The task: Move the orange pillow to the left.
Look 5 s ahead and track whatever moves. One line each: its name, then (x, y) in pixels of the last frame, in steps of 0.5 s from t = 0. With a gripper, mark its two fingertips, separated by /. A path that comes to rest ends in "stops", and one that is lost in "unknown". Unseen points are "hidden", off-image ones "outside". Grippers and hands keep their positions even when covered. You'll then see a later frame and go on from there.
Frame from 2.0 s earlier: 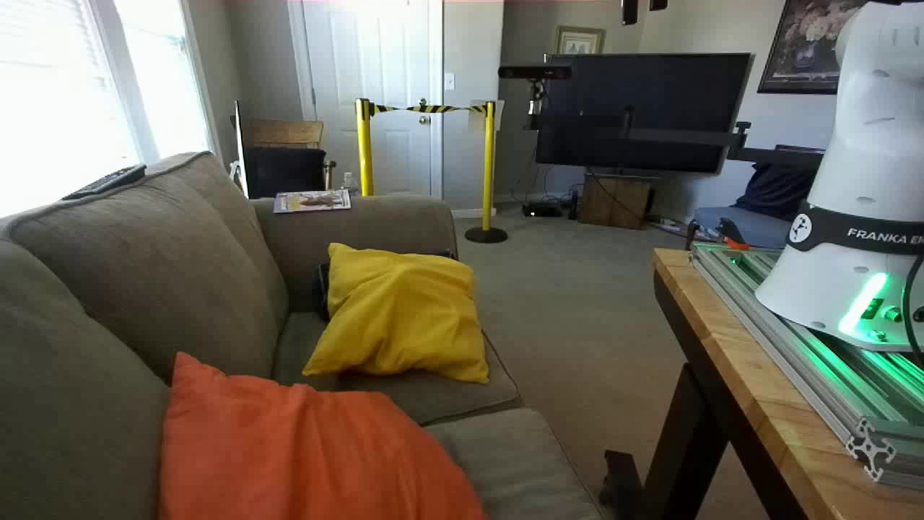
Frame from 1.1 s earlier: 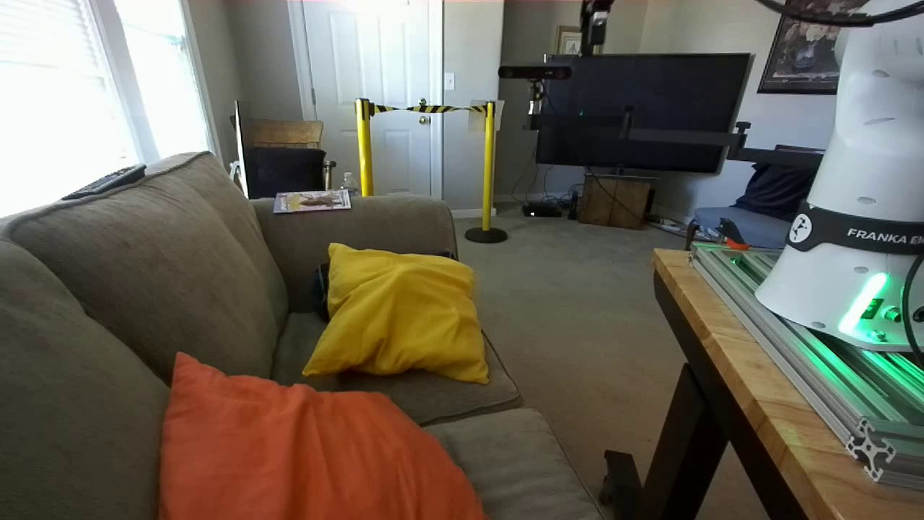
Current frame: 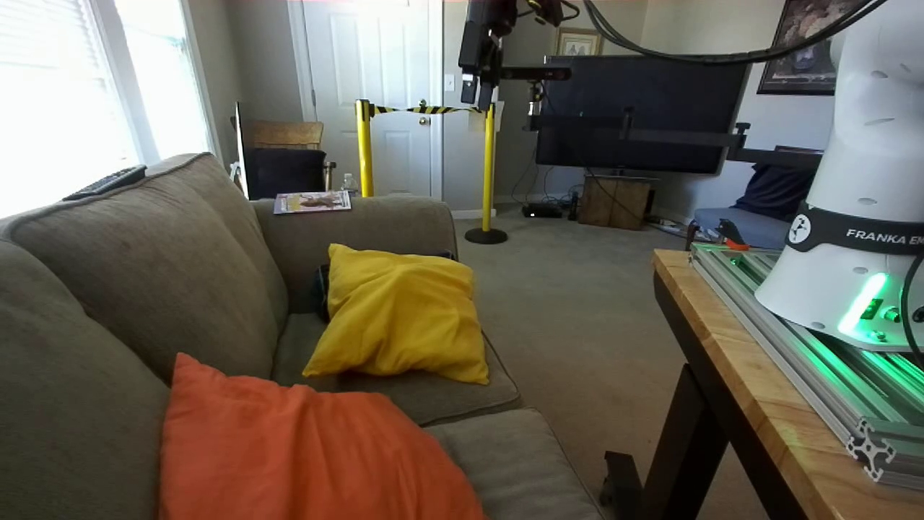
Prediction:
gripper: (482, 110)/(467, 104) (465, 122)/(442, 117) (406, 179)/(365, 171) (376, 225)/(329, 221) (372, 229)/(325, 224) (342, 266)/(291, 261) (290, 309)/(231, 304) (262, 351)/(195, 349) (278, 375)/(223, 381) (274, 386)/(254, 390) (251, 373)/(240, 374)

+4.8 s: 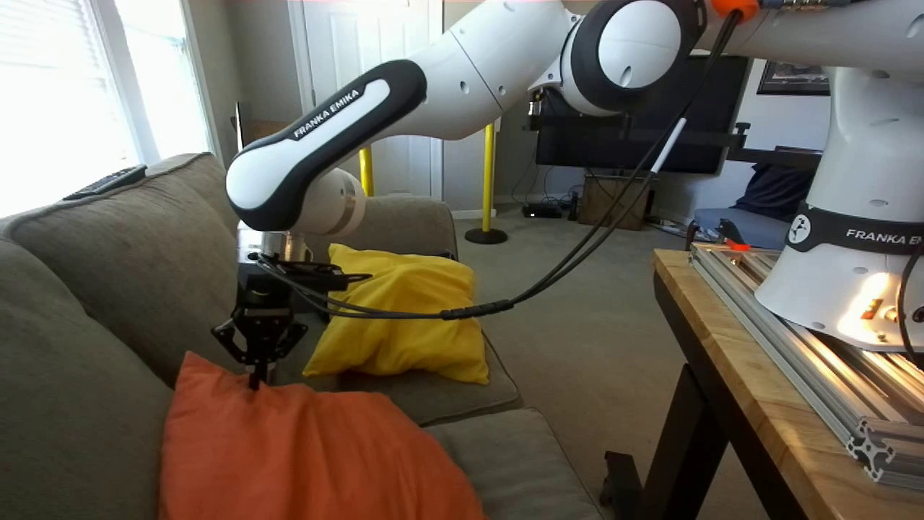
orange pillow: (303, 459) (303, 459) (303, 459) (303, 459) (303, 460) (302, 461) (302, 462) (299, 456) (285, 441) (262, 426) (242, 419)
gripper: (261, 386)/(259, 387) (229, 339)/(194, 340) (244, 341)/(176, 345) (268, 365)/(203, 375) (266, 372)/(202, 381) (259, 399)/(217, 405) (243, 400)/(235, 401) (222, 384)/(216, 385) (191, 350)/(185, 352) (158, 335)/(153, 339) (124, 324)/(120, 329)

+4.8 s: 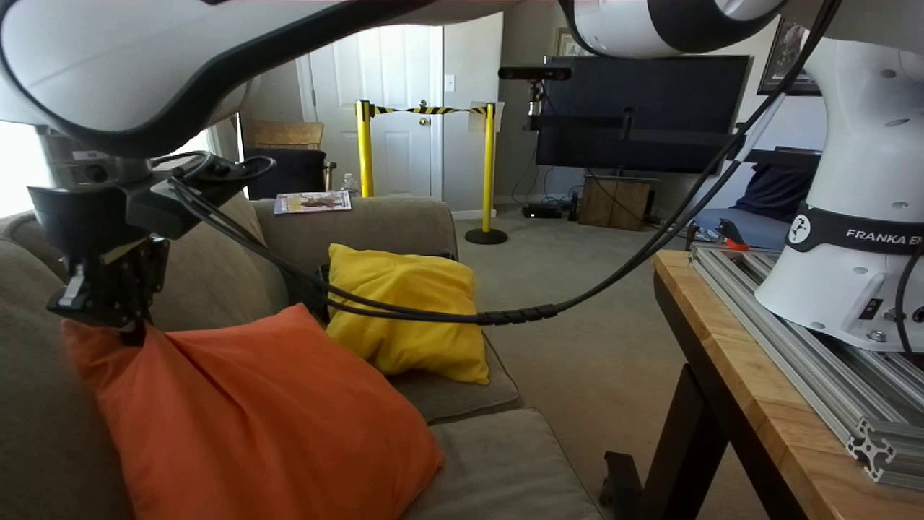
orange pillow: (251, 422) (228, 415) (204, 407) (211, 415) (246, 425) (257, 428) stops
gripper: (141, 334)/(137, 338) (82, 306)/(79, 311) (3, 304)/outside outside outside (22, 227)/outside (143, 196)/(73, 203) (187, 220)/(125, 225) (242, 260)/(180, 266) (244, 309)/(170, 310) (232, 347)/(169, 347)

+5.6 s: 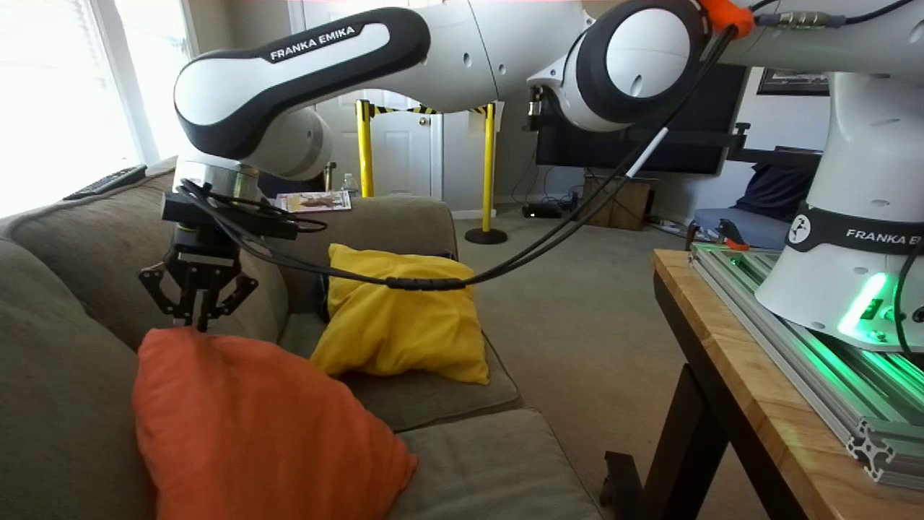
orange pillow: (254, 432) (222, 423) (196, 414) (184, 406) (181, 404) (179, 404) (184, 406) (191, 409) (201, 417) (214, 431) (215, 432)
gripper: (200, 345)/(188, 345) (135, 347)/(130, 349) (27, 345)/(21, 348) outside outside outside outside outside outside (71, 438)/(54, 456) (89, 374)/(33, 424)

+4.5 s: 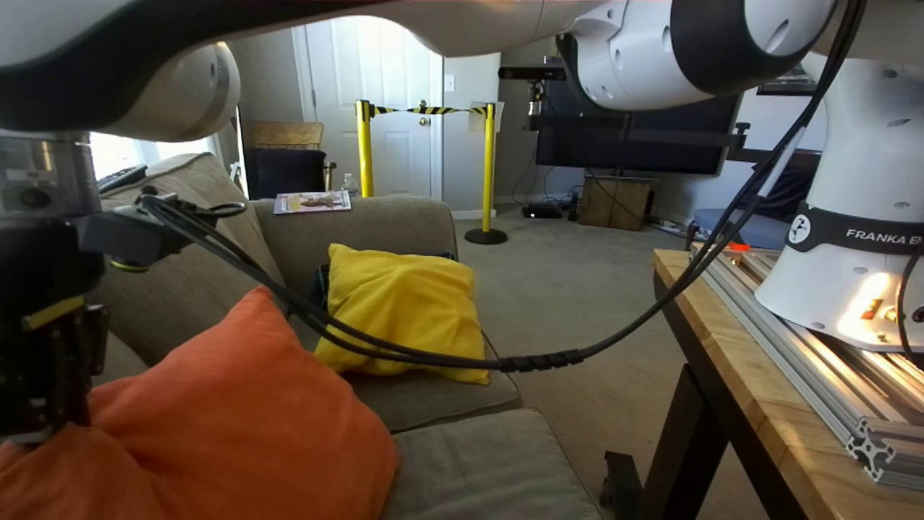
orange pillow: (215, 432) (215, 432) (215, 432) (215, 432) (215, 433) (217, 436) (216, 439) (209, 434) (204, 426) (201, 422) (198, 419)
gripper: (74, 437)/(56, 457) (88, 366)/(29, 416) (128, 283)/(60, 320) (219, 273)/(159, 300) (260, 287)/(195, 308) (269, 327)/(201, 344) (238, 349)/(205, 356) (174, 357)/(171, 358) (134, 353)/(132, 353) (104, 344)/(101, 344) (102, 338)/(100, 339)

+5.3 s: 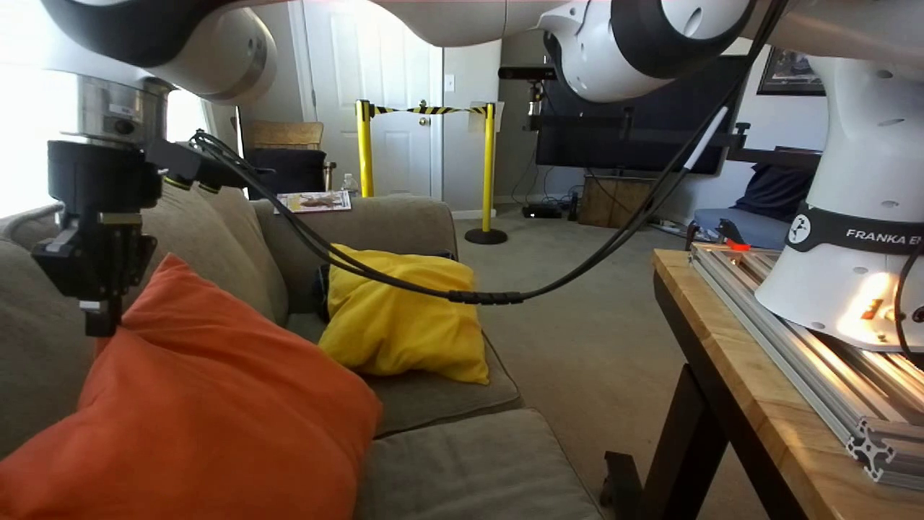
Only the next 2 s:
orange pillow: (196, 417) (194, 413) (189, 409) (245, 425) (235, 426)
gripper: (108, 331)/(106, 332) (103, 327)/(102, 327) (98, 317)/(97, 317) (123, 308)/(103, 316) (125, 283)/(70, 299)

